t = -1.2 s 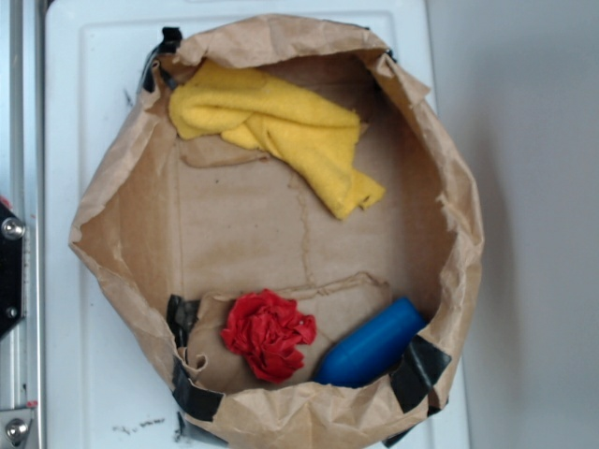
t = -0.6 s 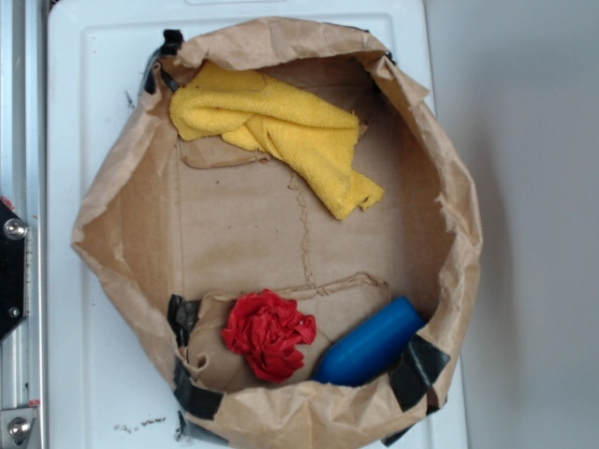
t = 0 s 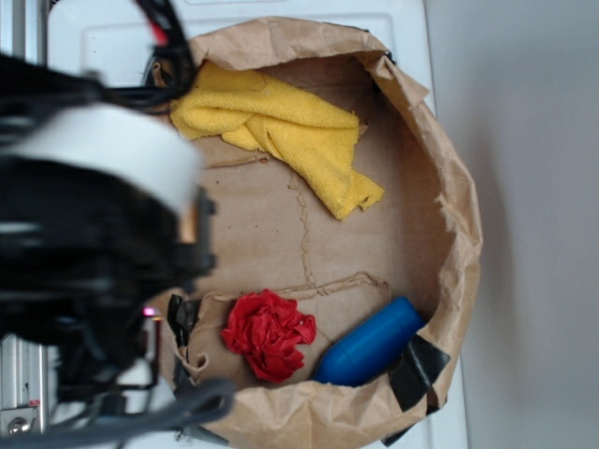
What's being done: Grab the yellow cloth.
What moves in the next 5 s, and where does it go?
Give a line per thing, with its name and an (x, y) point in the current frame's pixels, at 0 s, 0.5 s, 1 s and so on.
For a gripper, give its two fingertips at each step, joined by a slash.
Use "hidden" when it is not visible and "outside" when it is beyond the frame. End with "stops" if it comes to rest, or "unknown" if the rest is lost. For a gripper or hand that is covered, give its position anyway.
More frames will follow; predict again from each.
black robot gripper: (80, 248)/(164, 253) (209, 184)/(293, 195) (264, 126)/(348, 138) (268, 121)/(351, 127) (284, 128)/(362, 131) (301, 145)/(374, 151) (283, 131)/(356, 137) (297, 123)/(365, 129) (307, 123)/(373, 129) (322, 128)/(368, 131) (337, 132)/(363, 133)

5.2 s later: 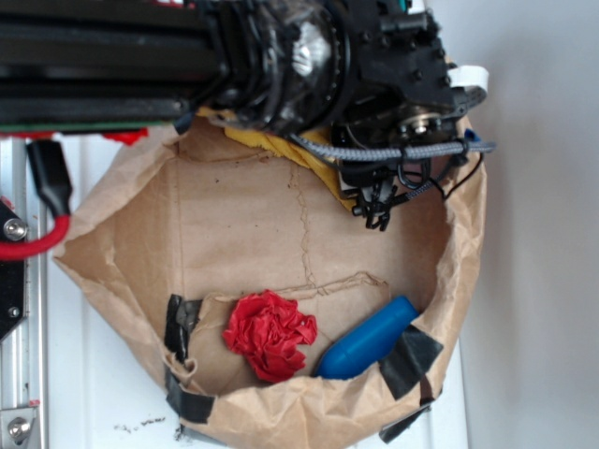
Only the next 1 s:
yellow cloth: (285, 128) (259, 131) (233, 134)
black robot gripper: (343, 134)/(361, 134) (306, 106)/(325, 108) (269, 78)/(290, 82)

